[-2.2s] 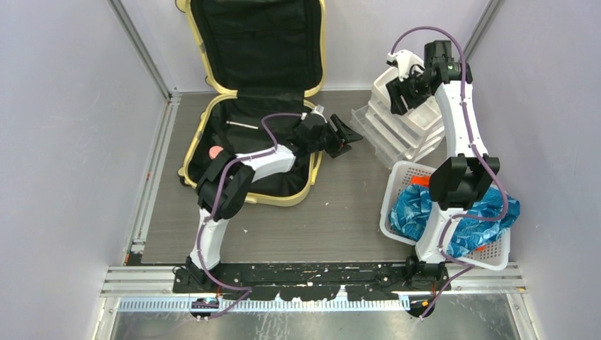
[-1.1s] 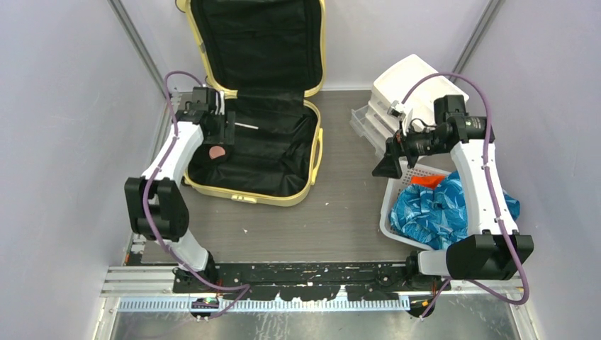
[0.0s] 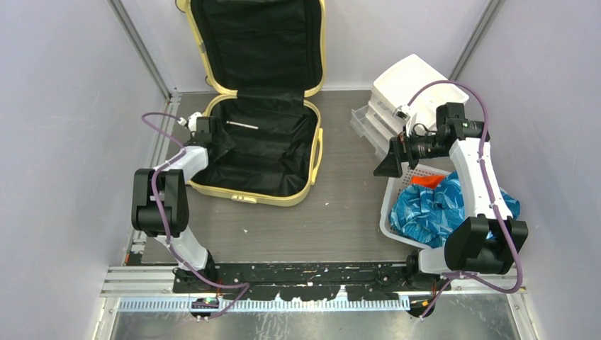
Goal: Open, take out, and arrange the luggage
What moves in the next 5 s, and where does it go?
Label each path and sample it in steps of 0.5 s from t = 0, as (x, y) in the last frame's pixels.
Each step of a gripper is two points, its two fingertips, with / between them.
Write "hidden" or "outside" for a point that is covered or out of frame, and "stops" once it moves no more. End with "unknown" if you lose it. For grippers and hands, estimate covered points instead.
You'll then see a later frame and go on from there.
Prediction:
round pink compact: hidden hidden (222, 152) (221, 151) (219, 152) (218, 152) (220, 151) (220, 149) (219, 144) (230, 139) (265, 134)
robot's left gripper: (211, 157)/(228, 145) (212, 156)/(227, 144) (214, 158)/(228, 145) (212, 159)/(226, 145) (213, 160)/(223, 150) (206, 158)/(217, 152) (209, 156)/(224, 149) (215, 156)/(228, 150) (213, 150)/(226, 145) (219, 139)/(232, 133) (268, 139)/(273, 127)
robot's right gripper: (374, 172)/(385, 161) (374, 172)/(384, 162) (376, 171)/(386, 161) (376, 171)/(386, 161) (377, 170)/(387, 161) (377, 170)/(386, 161) (377, 170)/(387, 161) (377, 170)/(387, 161) (377, 170)/(387, 161) (377, 170)/(386, 160) (329, 163)/(339, 151)

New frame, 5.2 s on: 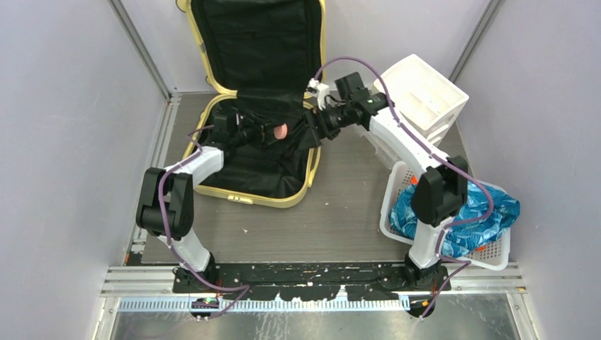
round pink compact: (280, 131) (285, 132) (285, 132) (326, 126) hidden hidden hidden (390, 142) (394, 141) hidden hidden
robot's left gripper: (279, 137)/(281, 123) (284, 135)/(284, 121) (286, 140)/(285, 122) (263, 132)/(275, 113) (232, 133)/(256, 123) (235, 142)/(258, 133) (234, 143)/(257, 133) (234, 143)/(257, 133) (233, 142)/(256, 132) (236, 143)/(258, 132) (244, 137)/(264, 128)
robot's right gripper: (301, 147)/(314, 139) (281, 133)/(296, 131) (285, 133)/(288, 132) (315, 135)/(318, 133) (388, 140)/(392, 138) (386, 139)/(401, 132) (368, 142)/(372, 140) (362, 145)/(363, 144) (371, 137)/(381, 130) (373, 135)/(390, 124) (366, 137)/(369, 135)

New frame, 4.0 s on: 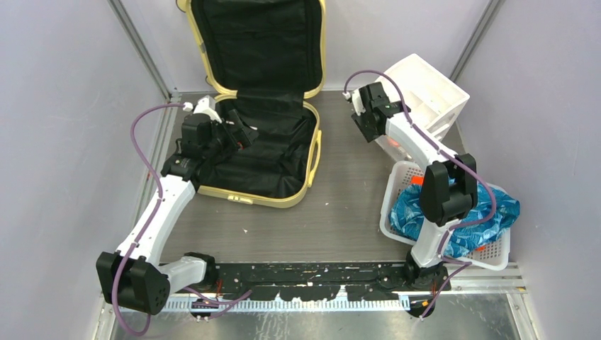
robot's left gripper: (233, 142)/(256, 132) (236, 143)/(258, 132) (243, 138)/(263, 128) (265, 131)/(277, 122) (277, 132)/(288, 124) (281, 133)/(291, 125) (281, 133)/(291, 125) (298, 136)/(307, 129) (338, 139)/(347, 131) (349, 132)/(359, 121) (359, 131)/(365, 120)
robot's right gripper: (371, 137)/(379, 131) (374, 135)/(391, 124) (365, 137)/(368, 135) (381, 135)/(394, 126) (368, 125)/(382, 114) (407, 114)/(422, 108) (411, 120)/(418, 117) (408, 114)/(409, 114) (399, 108)/(400, 108) (412, 103)/(413, 103) (412, 103)/(412, 104)

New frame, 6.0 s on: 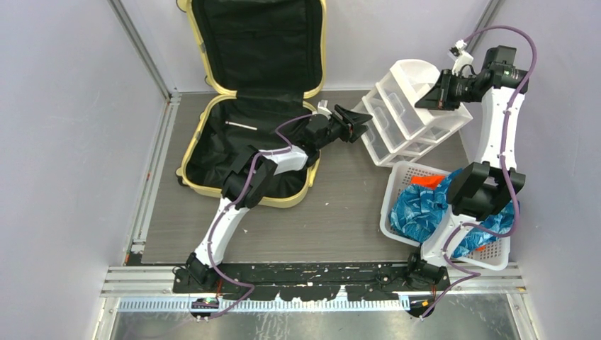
thin pale cosmetic pencil: (242, 125) (242, 125) (242, 125) (240, 126) (238, 127) (238, 127) hidden (238, 127) (238, 127) (244, 122) (257, 114)
white plastic drawer organizer: (413, 114) (416, 115) (413, 115) (420, 115) (427, 116) (428, 115) (428, 114) (429, 113) stops
robot's left gripper: (370, 126)/(372, 116) (372, 124)/(373, 116) (368, 125)/(370, 118) (363, 129)/(365, 121) (360, 139)/(362, 132) (357, 146)/(364, 138) (297, 112)/(315, 110) (235, 130)/(248, 120) (236, 129)/(242, 123) (237, 130)/(241, 124) (241, 126)/(241, 126)
robot's right gripper: (415, 106)/(416, 106) (423, 109)/(423, 109) (419, 106)/(420, 106) (417, 106)/(418, 106) (420, 113)/(420, 113) (416, 117)/(424, 115) (413, 103)/(441, 92) (390, 130)/(411, 122) (387, 134)/(407, 126) stops

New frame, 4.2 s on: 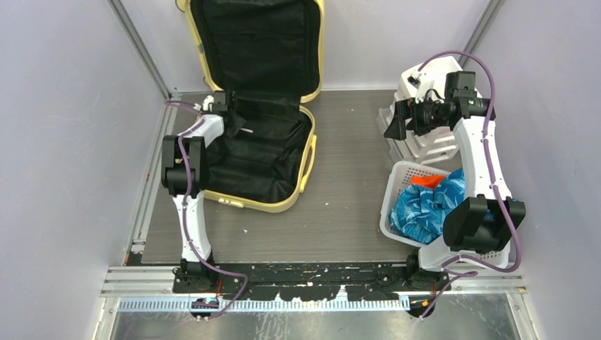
thin pale cosmetic pencil: (238, 127) (250, 118) (263, 110) (294, 109) (345, 120) (345, 122) (347, 123) (350, 125) (353, 126) hidden hidden
robot's left gripper: (237, 132)/(242, 126) (239, 126)/(239, 125) (247, 122)/(247, 121) (313, 109)/(313, 108) (344, 119)/(344, 119) (345, 122)/(345, 121) (345, 124)/(345, 124) (349, 124)/(349, 123) (336, 129)/(345, 119) (283, 119)/(302, 115) (277, 131)/(296, 127)
robot's right gripper: (386, 134)/(406, 127) (386, 135)/(406, 128) (381, 137)/(398, 129) (347, 146)/(356, 142) (344, 132)/(350, 134) (344, 131)/(347, 133) (345, 134)/(349, 134) (345, 140)/(349, 140) (358, 144)/(358, 143) (398, 134)/(400, 133) (401, 132)/(404, 131)

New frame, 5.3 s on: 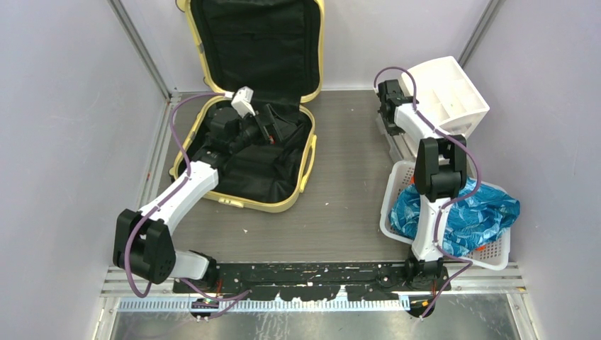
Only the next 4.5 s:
robot's left gripper: (276, 130)/(295, 126) (274, 130)/(293, 125) (273, 129)/(292, 124) (273, 129)/(291, 124) (269, 128)/(288, 124) (244, 100)/(265, 96) (240, 86)/(260, 82) (233, 93)/(254, 90) stops
robot's right gripper: (400, 133)/(404, 132) (392, 138)/(399, 135) (375, 136)/(375, 136) (392, 132)/(397, 128) (382, 140)/(394, 133) (382, 112)/(406, 94) (428, 89)/(464, 84) (440, 94)/(481, 90) (448, 90)/(488, 93) (450, 88)/(489, 93)

